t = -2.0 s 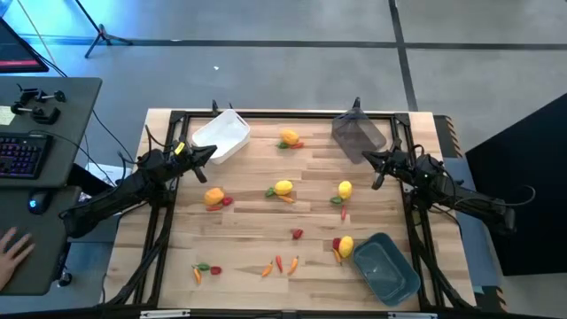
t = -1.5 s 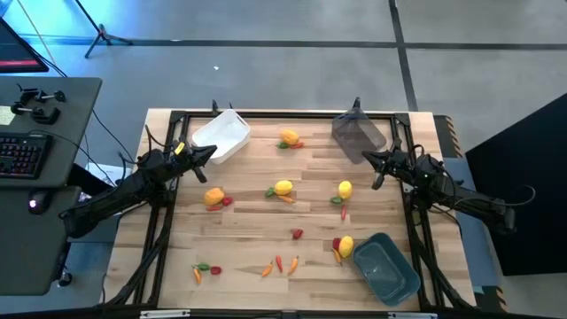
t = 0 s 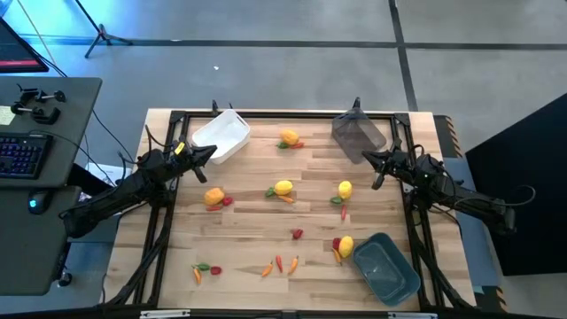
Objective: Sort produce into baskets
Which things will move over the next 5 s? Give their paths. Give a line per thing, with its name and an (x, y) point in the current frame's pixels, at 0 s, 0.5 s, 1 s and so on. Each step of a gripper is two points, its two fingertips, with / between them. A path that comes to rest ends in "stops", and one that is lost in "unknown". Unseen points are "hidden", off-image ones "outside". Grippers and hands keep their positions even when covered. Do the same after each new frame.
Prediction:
robot's left gripper: (216, 147)/(216, 147) (216, 147)/(216, 147) (216, 146)/(216, 146) (211, 139)/(211, 139) (224, 155)/(224, 155) (233, 157)/(233, 157) (222, 168)/(223, 170) (206, 177)/(210, 189) (210, 179)/(215, 195) (208, 185)/(213, 200) (208, 190)/(212, 200)

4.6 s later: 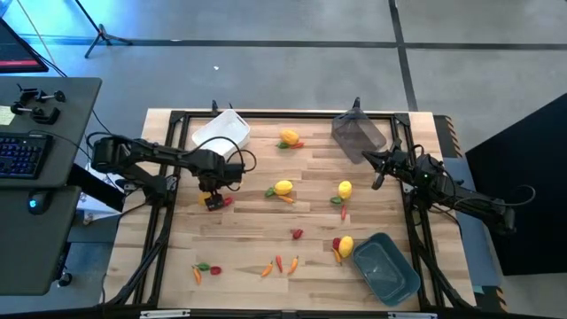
orange mango: (208, 198) (214, 189) (223, 159) (225, 134) (242, 126) (259, 119) (298, 118) (329, 119) (343, 122) (349, 126) (348, 127)
robot's left gripper: (207, 185)/(212, 200) (211, 189)/(214, 197) (226, 134)/(231, 143) (217, 134)/(222, 142) (220, 137)/(224, 145) (251, 115)/(256, 123) (304, 112)/(307, 120) (334, 112)/(338, 120) (341, 113)/(346, 120) (351, 120)/(355, 128) (346, 120)/(351, 127)

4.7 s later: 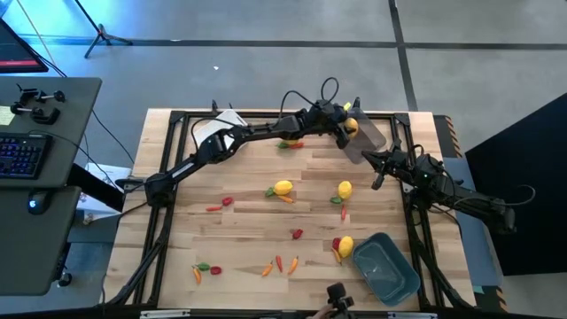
robot's left gripper: (349, 119)/(354, 127) (346, 120)/(350, 127) (343, 119)/(348, 127) (342, 118)/(348, 128) (341, 119)/(348, 129) (346, 118)/(350, 125) (354, 120)/(354, 121) (361, 135)/(361, 135) (361, 136)/(361, 136) (344, 135)/(344, 135) (311, 144)/(311, 144)

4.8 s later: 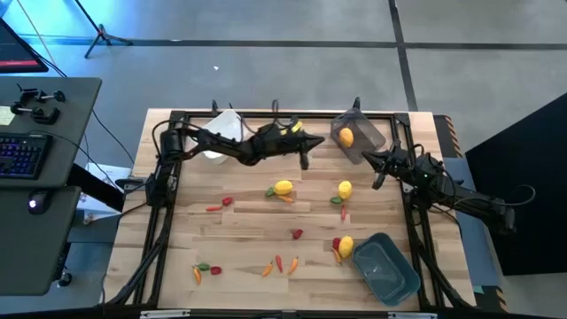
yellow lemon: (345, 190) (345, 190) (345, 190) (345, 190) (345, 190) (345, 190) hidden hidden hidden hidden (358, 128)
robot's left gripper: (323, 140)/(323, 140) (295, 147)/(295, 147) (280, 150)/(280, 150) (280, 151)/(280, 151) (280, 154)/(280, 154) (279, 157)/(279, 157) (276, 160)/(276, 160) (261, 152)/(261, 152) stops
robot's right gripper: (362, 153)/(362, 153) (363, 150)/(363, 150) (359, 154)/(361, 151) (353, 164)/(359, 159) (344, 184)/(355, 183) (340, 192)/(355, 190) (341, 190)/(354, 188) (339, 163)/(345, 160) (356, 127)/(361, 123) (356, 130)/(362, 124) (349, 127)/(358, 117)

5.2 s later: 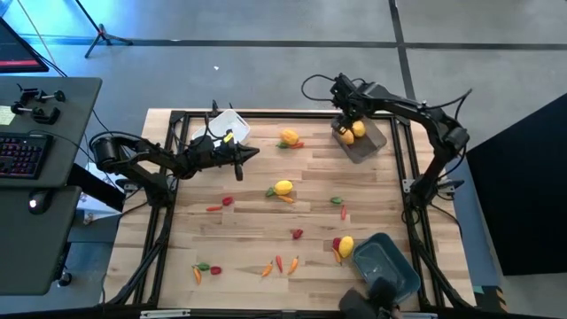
orange mango: (289, 136) (289, 136) (289, 136) (289, 136) (290, 135) hidden hidden hidden hidden hidden (370, 138)
robot's right gripper: (343, 122)/(351, 113) (309, 134)/(312, 130) (288, 140)/(297, 129) (284, 141)/(293, 129) (287, 138)/(295, 127) (291, 138)/(296, 131) (294, 134)/(297, 130) (324, 130)/(327, 126) (361, 135)/(365, 132) (365, 138)/(369, 135) (367, 135)/(372, 132)

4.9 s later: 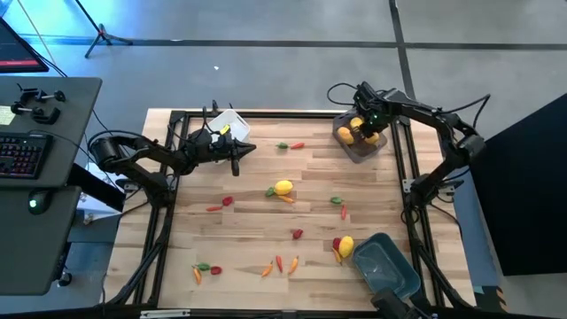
yellow lemon: (346, 246) (346, 246) (346, 246) (346, 246) (346, 246) (346, 246) (346, 246) (345, 242) (345, 237) (349, 194) (357, 149)
robot's left gripper: (256, 147)/(256, 147) (256, 147)/(256, 147) (256, 147)/(256, 147) (256, 148)/(256, 148) (256, 148)/(256, 148) (256, 149)/(256, 149) (256, 149)/(256, 149) (256, 149)/(256, 149) (256, 149)/(256, 149) (254, 144)/(254, 144) (250, 132)/(250, 132)
robot's right gripper: (367, 134)/(372, 132) (367, 137)/(376, 131) (362, 135)/(371, 128) (338, 184)/(346, 175) (334, 233)/(348, 225) (336, 242)/(352, 233) (341, 245)/(359, 238) (343, 246)/(359, 239) (345, 242)/(353, 238) (337, 199)/(345, 194) (360, 140)/(366, 133)

